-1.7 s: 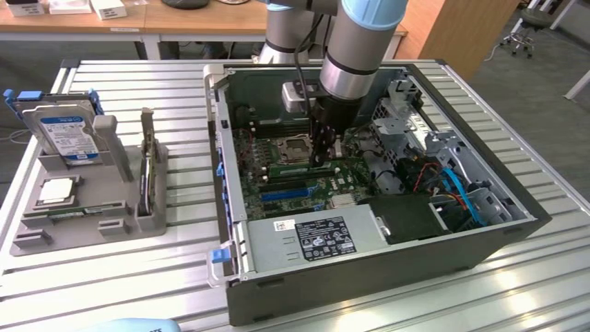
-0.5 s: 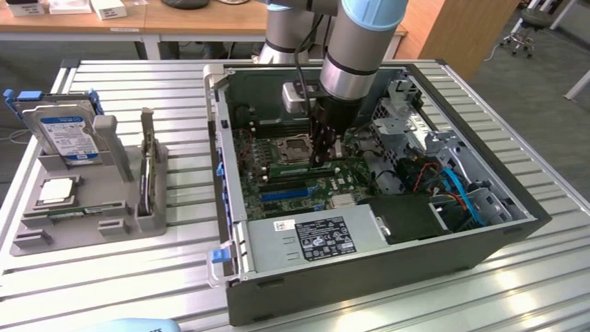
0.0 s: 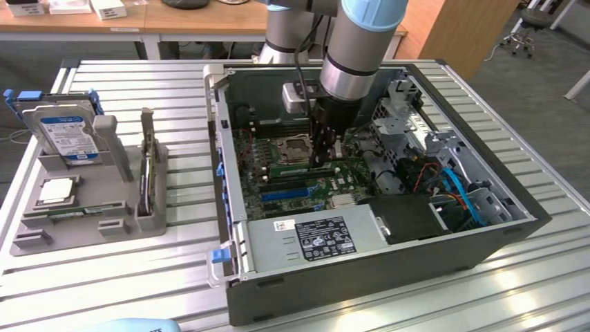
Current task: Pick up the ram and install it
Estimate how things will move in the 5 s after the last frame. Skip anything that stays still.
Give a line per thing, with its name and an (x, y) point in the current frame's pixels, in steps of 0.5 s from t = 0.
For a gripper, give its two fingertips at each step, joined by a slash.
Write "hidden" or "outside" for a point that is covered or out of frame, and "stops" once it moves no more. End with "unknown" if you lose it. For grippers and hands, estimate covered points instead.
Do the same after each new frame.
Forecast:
black robot gripper: (316, 167)/(315, 163) (316, 168)/(315, 165) (317, 169)/(316, 165) (317, 171)/(316, 166) (317, 171)/(316, 164) (317, 171)/(316, 162) (318, 170)/(316, 160) (319, 169)/(317, 158) (321, 165)/(319, 154) (321, 162)/(320, 151) (322, 159)/(320, 148)

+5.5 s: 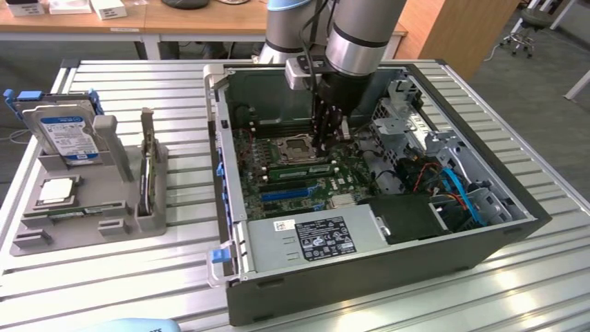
black robot gripper: (322, 158)/(320, 147) (322, 158)/(320, 147) (322, 157)/(320, 147) (321, 155)/(320, 149) (321, 153)/(320, 150) (323, 153)/(323, 150) (326, 153)/(325, 150) (329, 152)/(328, 150) (331, 152)/(330, 149) (335, 152)/(334, 149) (339, 151)/(338, 149)

